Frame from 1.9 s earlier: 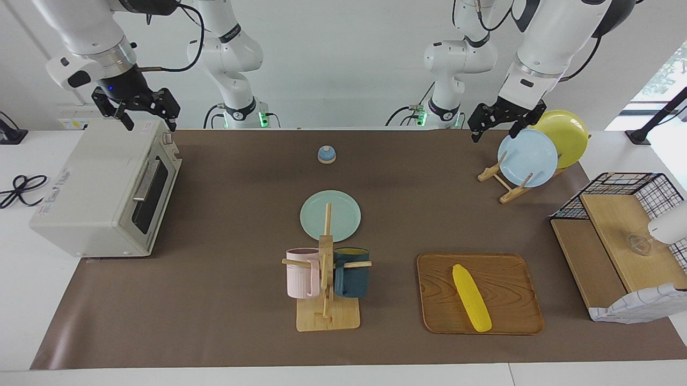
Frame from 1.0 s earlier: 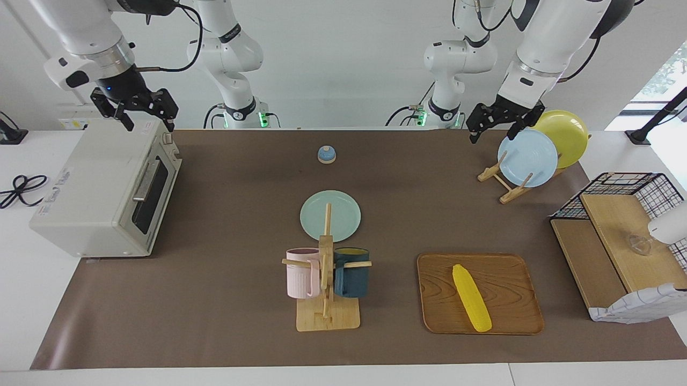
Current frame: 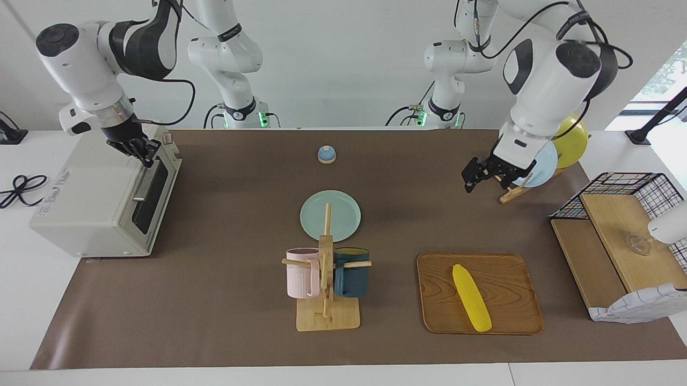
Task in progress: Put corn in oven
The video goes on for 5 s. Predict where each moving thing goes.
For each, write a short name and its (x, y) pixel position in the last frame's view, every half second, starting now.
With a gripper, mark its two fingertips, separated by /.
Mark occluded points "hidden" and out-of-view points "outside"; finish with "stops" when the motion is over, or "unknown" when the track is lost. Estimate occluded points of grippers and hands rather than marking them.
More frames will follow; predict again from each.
yellow corn cob: (471, 298) (471, 298) (471, 298) (471, 298) (471, 297) (472, 295) (447, 264) (382, 198) (335, 199) (332, 208) (333, 211)
oven door with glass window: (152, 195) (152, 195) (152, 195) (153, 195) (158, 197) (171, 203) (179, 206) (187, 209) stops
robot's left gripper: (472, 186)/(505, 182) (462, 263)/(493, 258) (462, 292)/(492, 287) (460, 299)/(490, 294) (461, 302)/(487, 298) (465, 302)/(482, 299) (441, 247)/(458, 244) (354, 192)/(371, 190) (324, 201)/(340, 200) (321, 210)/(337, 209) (322, 217)/(341, 215)
robot's right gripper: (148, 164)/(148, 164) (150, 168)/(151, 168) (146, 170)/(147, 170) (148, 172)/(149, 172) (175, 184)/(176, 184) (200, 203)/(200, 203) (209, 212)/(210, 212) (216, 220)/(217, 220) (250, 229)/(250, 229) (247, 230)/(255, 231) (245, 230)/(256, 232)

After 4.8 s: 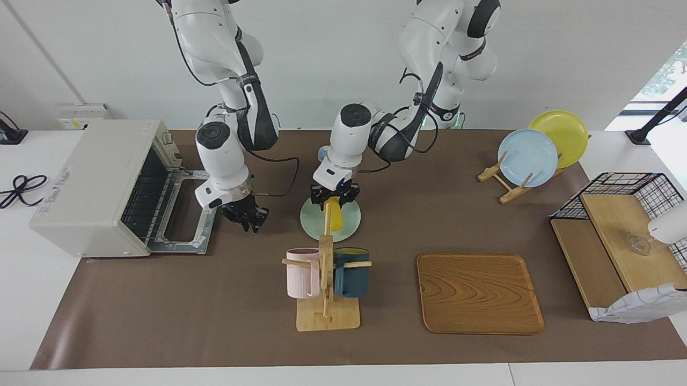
yellow corn cob: (333, 210) (333, 213) (330, 214) (331, 214) (332, 214) (330, 213) (290, 213) (233, 212) (161, 209) (147, 205) (149, 202)
light green plate: (330, 216) (330, 216) (330, 216) (330, 216) (330, 216) (327, 216) (293, 215) (240, 213) (169, 210) (153, 205) (150, 204)
robot's left gripper: (322, 215)/(338, 214) (334, 220)/(362, 216) (390, 205)/(420, 198) (463, 174)/(494, 168) (473, 147)/(507, 144) (477, 137)/(513, 135) (478, 138)/(514, 138) stops
robot's right gripper: (246, 230)/(255, 232) (240, 228)/(260, 231) (262, 217)/(290, 219) (330, 208)/(361, 211) (347, 215)/(375, 218) (350, 216)/(360, 217) (339, 215)/(340, 215) (257, 213)/(258, 213) (193, 204)/(194, 205) (186, 203)/(187, 203) (178, 202)/(182, 203)

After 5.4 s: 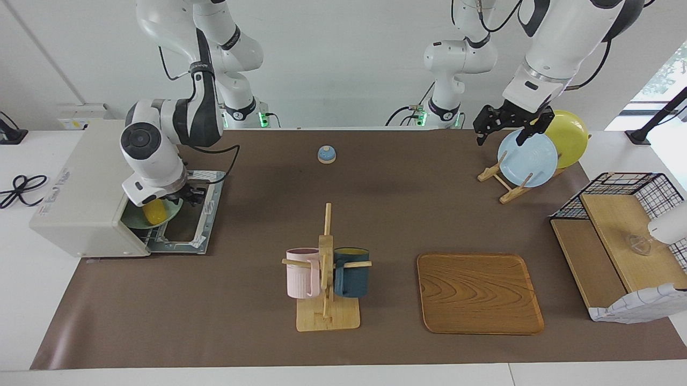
yellow corn cob: (151, 202) (150, 200) (150, 200) (150, 200) (150, 200) (147, 200) (137, 199) (131, 199) hidden hidden hidden
light green plate: (150, 204) (149, 202) (149, 202) (149, 202) (149, 202) (147, 201) (139, 200) (133, 199) hidden hidden hidden
oven door with glass window: (188, 211) (188, 211) (188, 211) (188, 211) (188, 211) (184, 209) (172, 203) (156, 196) stops
robot's right gripper: (177, 202)/(192, 204) (218, 210)/(220, 210) (218, 214)/(220, 215) (218, 214)/(221, 215) (218, 214)/(222, 214) (218, 211)/(218, 211) (189, 193)/(189, 193) (163, 182)/(163, 182) (142, 175)/(144, 175) (153, 160)/(180, 159) (158, 154)/(194, 153)

